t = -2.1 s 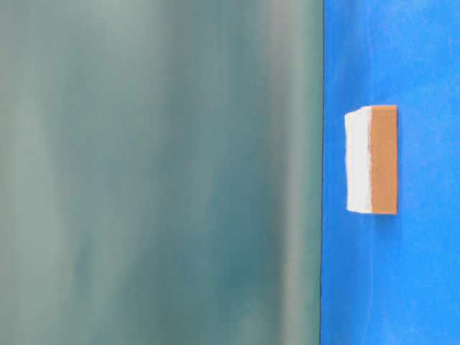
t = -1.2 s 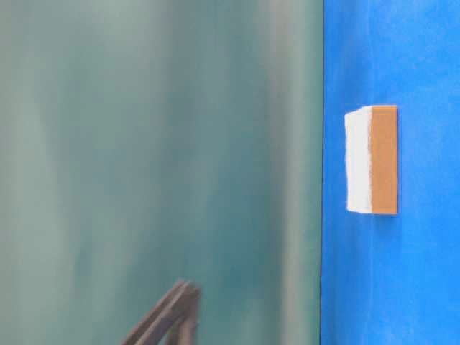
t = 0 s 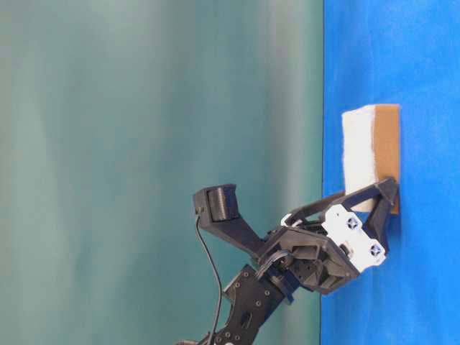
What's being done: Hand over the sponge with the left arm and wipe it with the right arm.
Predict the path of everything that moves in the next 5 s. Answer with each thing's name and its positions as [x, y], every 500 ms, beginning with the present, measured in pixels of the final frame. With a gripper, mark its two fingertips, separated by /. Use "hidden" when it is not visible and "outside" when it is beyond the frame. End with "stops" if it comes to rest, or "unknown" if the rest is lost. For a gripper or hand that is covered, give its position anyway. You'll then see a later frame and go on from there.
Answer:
white and brown sponge: [372, 159] [368, 175] [326, 178] [304, 183] [305, 183] [307, 185] [309, 189] [294, 188] [303, 170] [329, 160] [348, 150]
left gripper: [396, 181]/[369, 191] [385, 199]/[374, 201] [345, 211]/[330, 213] [323, 221]/[306, 222] [323, 222]/[306, 222] [324, 223]/[307, 223] [324, 225]/[305, 226] [297, 239]/[275, 236] [242, 291]/[228, 277] [216, 307]/[205, 298] [216, 307]/[205, 298]
right gripper: outside outside outside outside [235, 102]/[221, 118] [307, 159]/[281, 162] [323, 172]/[297, 171] [295, 168]/[286, 165] [304, 149]/[295, 147] [328, 141]/[319, 139] [348, 135]/[341, 133]

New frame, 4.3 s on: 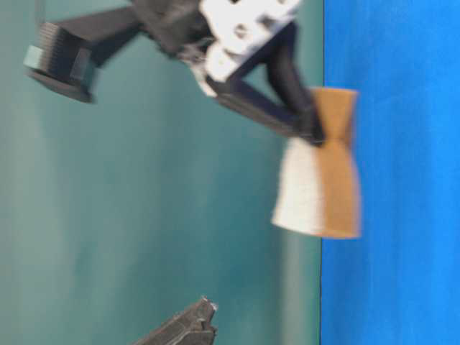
white and brown sponge: [321, 164] [341, 154] [360, 144] [381, 141] [405, 147] [429, 153] [431, 154] [398, 150] [394, 151] [410, 155] [425, 159]
right gripper: [320, 143]/[310, 141] [340, 137]/[332, 135] [361, 131]/[354, 129] [383, 129]/[376, 127] [409, 133]/[401, 131] [434, 137]/[425, 135] [437, 139]/[427, 137] [406, 137]/[398, 135] [401, 138]/[393, 136] [414, 141]/[406, 139] [426, 145]/[418, 142]

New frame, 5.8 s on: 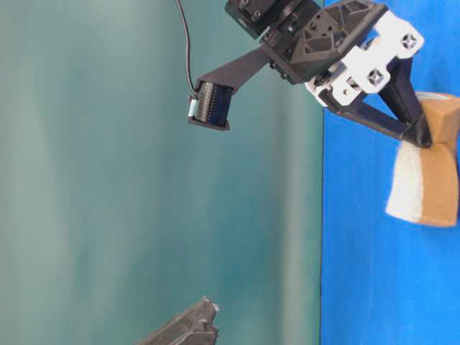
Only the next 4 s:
right gripper: [429, 146]/[421, 144] [452, 149]/[418, 144] [362, 140]/[336, 140] [272, 131]/[254, 136] outside outside outside outside outside

